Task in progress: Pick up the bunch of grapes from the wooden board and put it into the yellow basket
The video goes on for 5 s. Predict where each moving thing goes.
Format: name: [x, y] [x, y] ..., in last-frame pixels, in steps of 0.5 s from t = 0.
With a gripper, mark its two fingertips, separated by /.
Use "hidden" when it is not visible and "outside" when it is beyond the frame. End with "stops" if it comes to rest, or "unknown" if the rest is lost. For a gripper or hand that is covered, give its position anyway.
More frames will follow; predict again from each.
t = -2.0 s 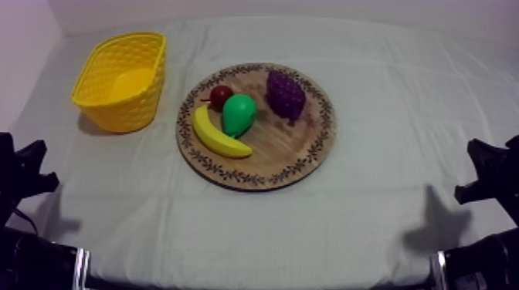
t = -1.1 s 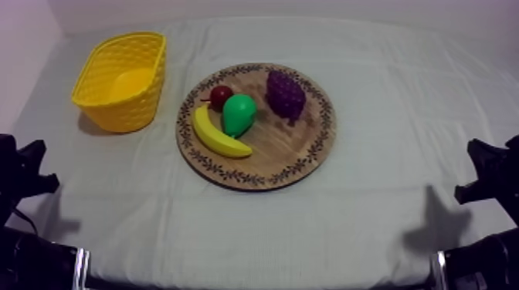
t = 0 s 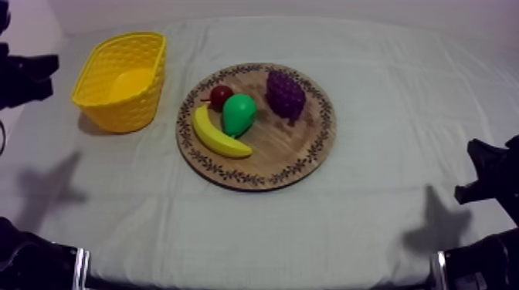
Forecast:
robot's left gripper: [51, 67]/[51, 67] [104, 37]/[104, 37] [135, 28]/[135, 28] [187, 17]/[187, 17] [249, 10]/[249, 10] [280, 11]/[280, 11] [288, 24]/[288, 24] [284, 36]/[284, 36] [278, 50]/[280, 50] [266, 56]/[290, 54] [249, 63]/[298, 61]

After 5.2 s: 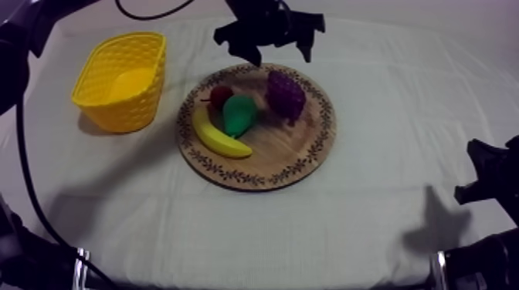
purple bunch of grapes: [285, 96] [285, 96] [285, 96] [286, 96] [285, 96] [282, 93] [270, 77] [238, 51] [194, 27] [118, 15] [85, 2]
robot's left gripper: [252, 64]/[303, 63] [253, 80]/[299, 79] [257, 91]/[302, 90] [262, 97]/[305, 96] [260, 101]/[300, 100] [260, 99]/[296, 98] [251, 84]/[287, 85] [223, 59]/[261, 64] [175, 29]/[208, 39] [107, 32]/[138, 32] [80, 14]/[110, 6]

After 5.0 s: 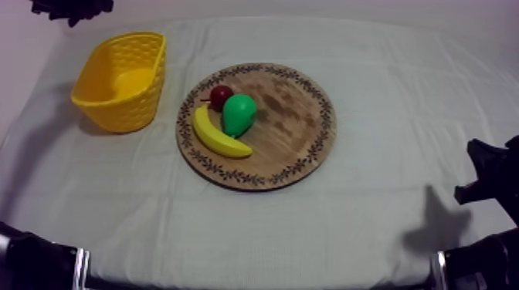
purple bunch of grapes: [85, 2] [104, 37] [116, 53] [125, 70] [129, 79] stops
robot's left gripper: [80, 14]/[110, 6] [92, 56]/[121, 50] [104, 74]/[133, 70] [105, 80]/[139, 76] [99, 77]/[144, 72] [94, 76]/[114, 75] [84, 101]/[85, 101] [59, 144]/[60, 144] [50, 151]/[50, 151] [37, 146]/[37, 146] [38, 146]/[38, 146]

